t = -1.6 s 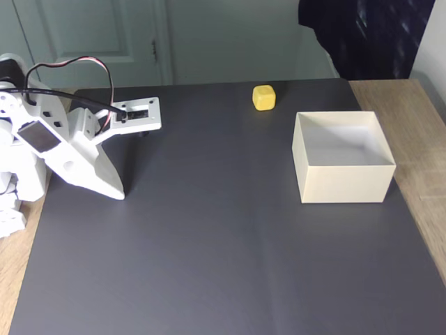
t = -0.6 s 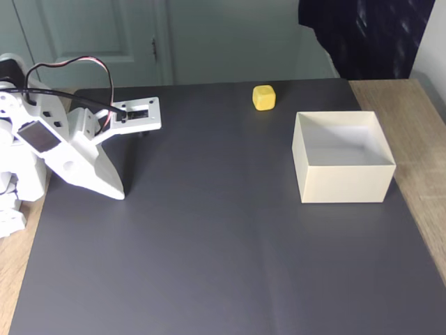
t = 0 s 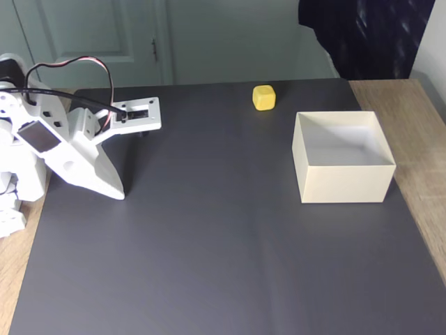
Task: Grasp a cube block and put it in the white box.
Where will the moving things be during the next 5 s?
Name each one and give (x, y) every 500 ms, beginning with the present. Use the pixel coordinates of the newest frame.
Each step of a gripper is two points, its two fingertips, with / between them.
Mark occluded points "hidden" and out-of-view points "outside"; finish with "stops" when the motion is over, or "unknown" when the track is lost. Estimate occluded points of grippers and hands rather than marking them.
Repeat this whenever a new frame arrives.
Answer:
yellow cube: (264, 98) (264, 98) (264, 98) (264, 98) (264, 98) (264, 98) (264, 98) (267, 97) (272, 97) stops
gripper: (124, 193)/(125, 192) (124, 193)/(125, 192) (124, 191)/(125, 190) (124, 195)/(124, 195) (157, 144)/(159, 140) (228, 81)/(231, 71) (273, 70)/(281, 45) (286, 101)/(297, 74) (296, 106)/(305, 79) (296, 105)/(305, 78) (299, 108)/(308, 83)

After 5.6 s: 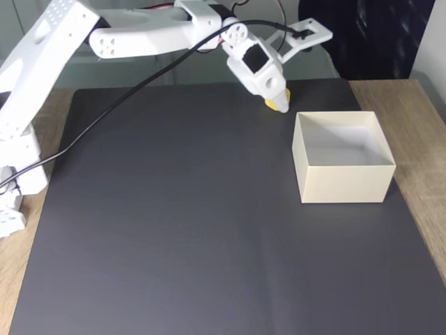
yellow cube: (277, 98) (279, 96) (285, 87) (289, 59) (291, 26) (306, 27) (341, 80) (348, 116) (348, 148) (353, 164) (361, 158)
gripper: (300, 107)/(306, 89) (297, 107)/(301, 95) (303, 99)/(306, 89) (298, 70)/(301, 59) (297, 18)/(300, 6) (340, 38)/(347, 23) (370, 85)/(379, 69) (370, 109)/(378, 95) (373, 120)/(388, 96) (378, 134)/(407, 92) (343, 106)/(343, 105)

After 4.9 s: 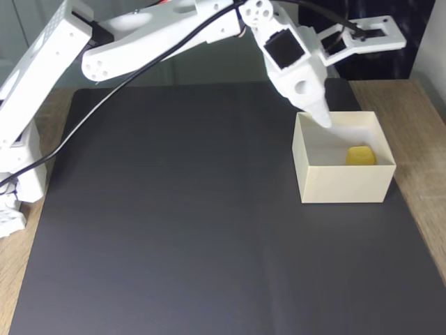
gripper: (351, 118)/(352, 117) (303, 24)/(303, 24) outside (194, 26)/(197, 16) (176, 99)/(180, 89) (181, 134)/(186, 123) (173, 146)/(178, 135) (162, 155)/(164, 150) (149, 175)/(149, 174) (131, 195)/(132, 194) (125, 199)/(126, 198)

